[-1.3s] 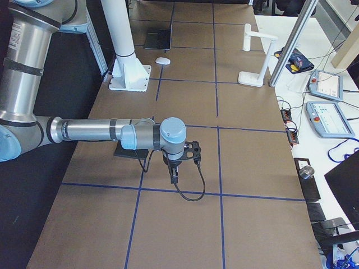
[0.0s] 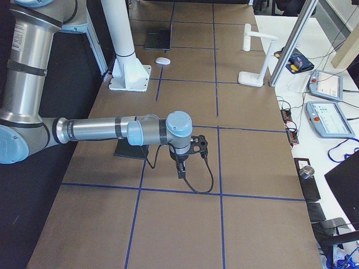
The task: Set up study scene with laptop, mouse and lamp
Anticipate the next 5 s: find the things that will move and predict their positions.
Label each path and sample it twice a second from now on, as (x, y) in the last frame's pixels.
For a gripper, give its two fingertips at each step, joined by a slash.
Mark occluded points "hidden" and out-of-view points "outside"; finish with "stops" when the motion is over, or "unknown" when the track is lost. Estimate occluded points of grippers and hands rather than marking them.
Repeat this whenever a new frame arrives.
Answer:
grey laptop: (160, 38) (160, 38) (160, 38) (160, 38) (160, 38) (160, 38) (160, 38) (162, 38) (169, 39) (176, 40) (188, 43)
robot's left gripper: outside outside (201, 5)/(194, 7) (191, 11)/(181, 11) (185, 14)/(174, 13) (180, 16)/(169, 14) (178, 19)/(169, 17) (174, 20)/(172, 20) (177, 18)/(177, 18) (187, 16)/(186, 16) (202, 21)/(201, 21)

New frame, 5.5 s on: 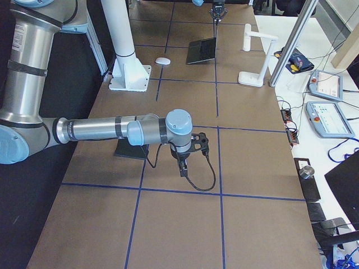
grey laptop: (203, 49) (210, 59) (214, 63) stops
robot's left gripper: (218, 26)/(217, 26) (225, 39)/(225, 39) (229, 44)/(228, 44) (232, 43)/(227, 44) (235, 30)/(226, 32) (222, 20)/(214, 21) (210, 10)/(203, 13) (199, 6)/(195, 11) (197, 7)/(194, 12) stops
robot's right gripper: (180, 155)/(183, 173) (180, 155)/(183, 173) (180, 155)/(183, 173) (180, 155)/(183, 174) (180, 156)/(183, 174) (180, 153)/(184, 172) (180, 148)/(185, 165) (176, 135)/(179, 151) (162, 134)/(163, 150) (152, 144)/(152, 160) (147, 148)/(146, 163)

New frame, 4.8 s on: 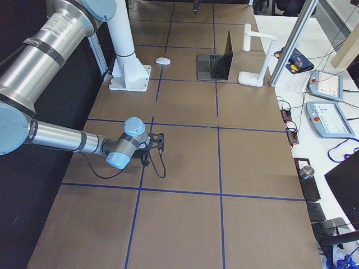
black mouse pad: (132, 148) (132, 148) (132, 148) (132, 148) (134, 143) (137, 138) (146, 129) (167, 113) (188, 98) (200, 92) (207, 92)
robot's right gripper: (149, 147)/(148, 163) (142, 150)/(141, 165) (138, 151)/(138, 165) (137, 155)/(137, 163) (138, 155)/(138, 160) (139, 151)/(139, 151) (149, 137)/(149, 138) (171, 123)/(171, 123) (193, 101)/(193, 101) (210, 92)/(210, 93) (218, 92)/(218, 92)

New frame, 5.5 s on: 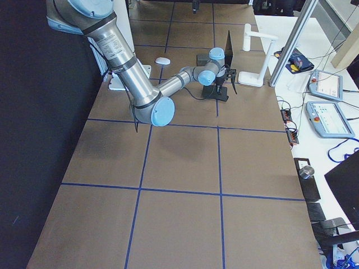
robot's left gripper: (197, 10)/(195, 14) (200, 9)/(196, 13) (194, 18)/(191, 22) (187, 30)/(184, 34) (179, 41)/(175, 45) (170, 48)/(165, 53) (163, 53)/(160, 59) (161, 56)/(158, 62) (161, 57)/(157, 64) (162, 58)/(158, 64) (165, 58)/(162, 63)
robot's right gripper: (220, 92)/(220, 95) (221, 93)/(222, 102) (216, 105)/(220, 116) (201, 130)/(209, 144) (179, 159)/(187, 176) (171, 164)/(178, 182) (170, 165)/(176, 183) (168, 166)/(174, 185) stops

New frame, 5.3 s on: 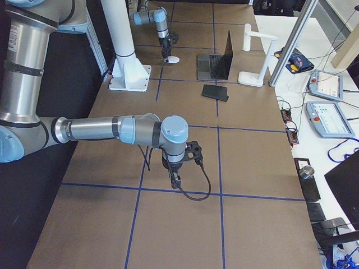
white computer mouse: (172, 59) (185, 67) (199, 75) (212, 86) (214, 91) stops
robot's left gripper: (170, 58)/(168, 62) (182, 64)/(181, 68) (197, 74)/(196, 78) (209, 84)/(208, 89) (212, 88)/(212, 94) (214, 83)/(213, 91) (206, 71)/(205, 78) (196, 47)/(193, 53) (200, 21)/(195, 27) outside/(199, 1) outside

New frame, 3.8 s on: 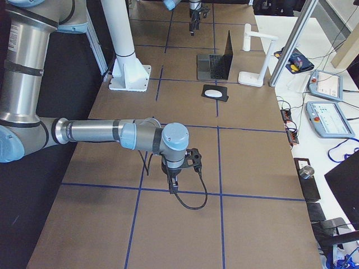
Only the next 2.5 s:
robot's left gripper: (197, 31)/(193, 36) (203, 3)/(199, 8) outside outside stops

